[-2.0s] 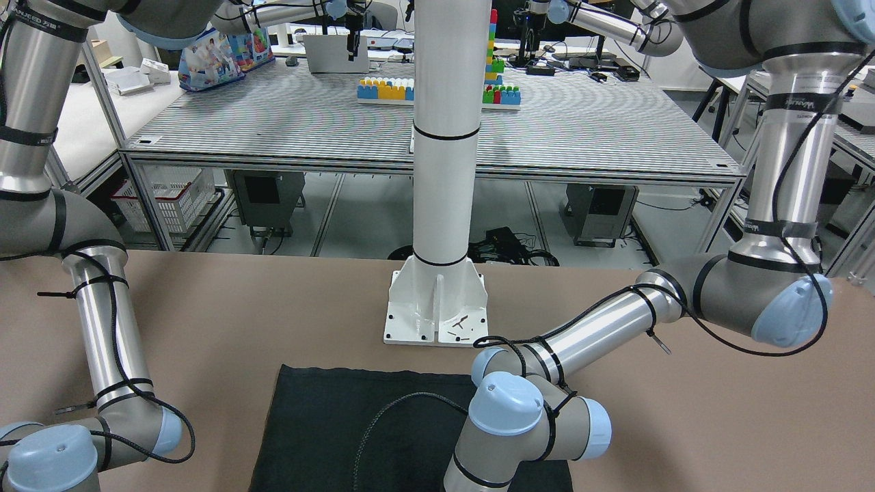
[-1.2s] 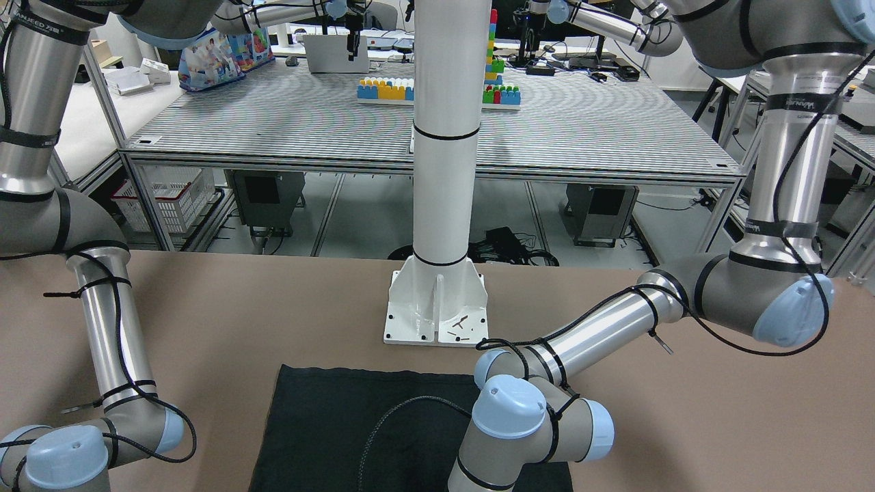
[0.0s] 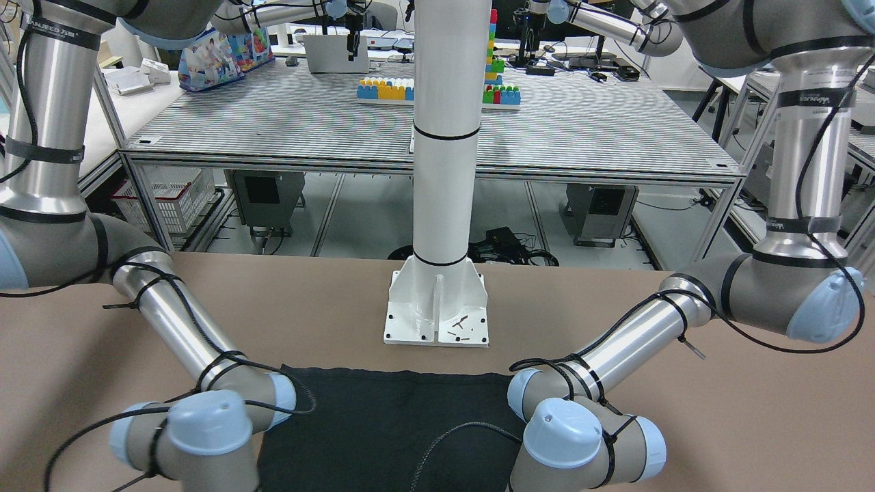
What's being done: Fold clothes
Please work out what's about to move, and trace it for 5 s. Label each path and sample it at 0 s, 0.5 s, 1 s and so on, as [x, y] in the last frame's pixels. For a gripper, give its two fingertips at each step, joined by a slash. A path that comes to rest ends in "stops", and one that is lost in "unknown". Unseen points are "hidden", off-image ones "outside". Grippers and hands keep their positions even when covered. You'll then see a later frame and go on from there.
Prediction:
left gripper: outside outside outside outside [289, 452]/[337, 450] [286, 395]/[324, 394] [284, 371]/[318, 369] stops
right gripper: outside outside outside outside outside [514, 362]/[550, 368] [521, 365]/[553, 370] [534, 371]/[559, 374] stops

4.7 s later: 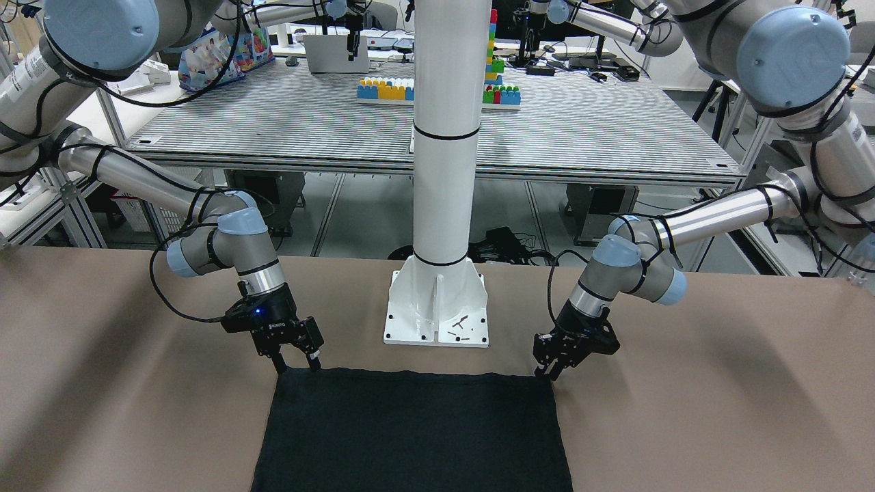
black T-shirt: [413, 443] [413, 443] [413, 443] [413, 443] [413, 443] [413, 442] [412, 440] [410, 438] [422, 419] [434, 398] [440, 397]
left gripper: [282, 372]/[316, 370] [277, 372]/[308, 371] [272, 373]/[300, 371] [267, 373]/[292, 372] [278, 372]/[288, 372] [287, 366]/[292, 366] [292, 361]/[298, 360] [295, 361]/[301, 360] [310, 320]/[315, 319] [326, 275]/[330, 274] [322, 280]/[327, 278]
right gripper: [539, 376]/[552, 379] [539, 376]/[550, 379] [540, 377]/[548, 379] [540, 377]/[546, 379] [540, 377]/[545, 379] [536, 370]/[540, 371] [527, 365]/[531, 366] [511, 369]/[517, 370] [524, 323]/[528, 325] [539, 272]/[543, 275] [554, 279]/[558, 282]

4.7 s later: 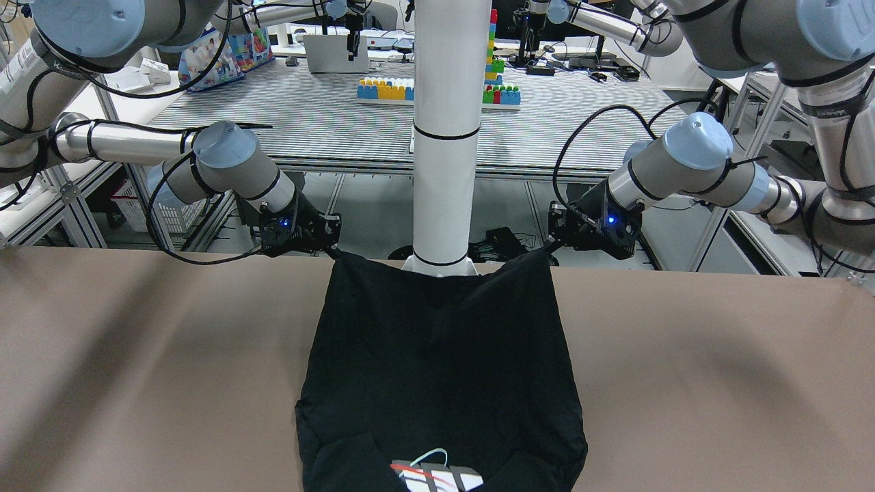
black T-shirt: [440, 388] [440, 405] [440, 423] [440, 440] [438, 448] [436, 455] [436, 459] stops
left gripper: [334, 254]/[338, 253] [312, 302]/[317, 300] [291, 350]/[297, 348] [270, 398]/[276, 395] outside outside outside outside outside outside outside
right gripper: [545, 249]/[550, 251] [561, 305]/[566, 307] [577, 361]/[582, 363] [592, 417]/[598, 419] outside outside outside outside outside outside [577, 426]/[604, 447]

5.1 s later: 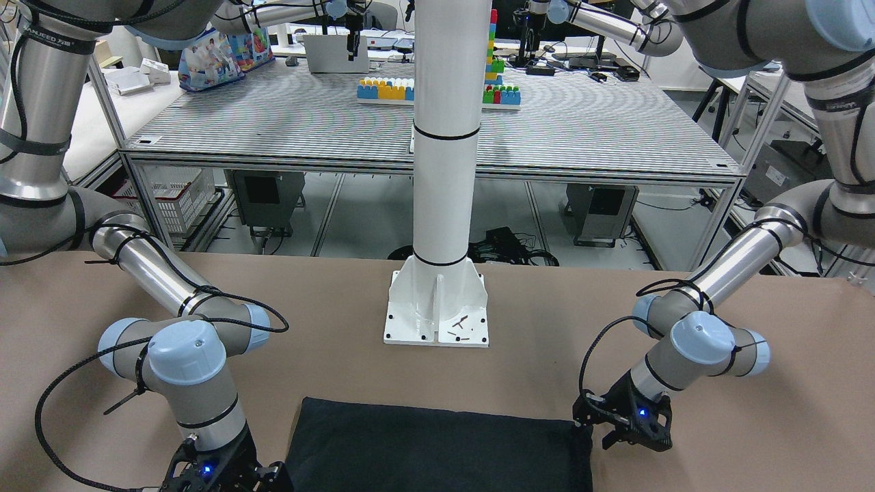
black T-shirt: [436, 463] [436, 463] [435, 464] [426, 466] [420, 468] [417, 470] [420, 473] [433, 478] [444, 482] stops
right gripper: [577, 426]/[604, 447] [578, 427]/[594, 439] [580, 428]/[585, 432] outside outside outside outside outside outside outside outside

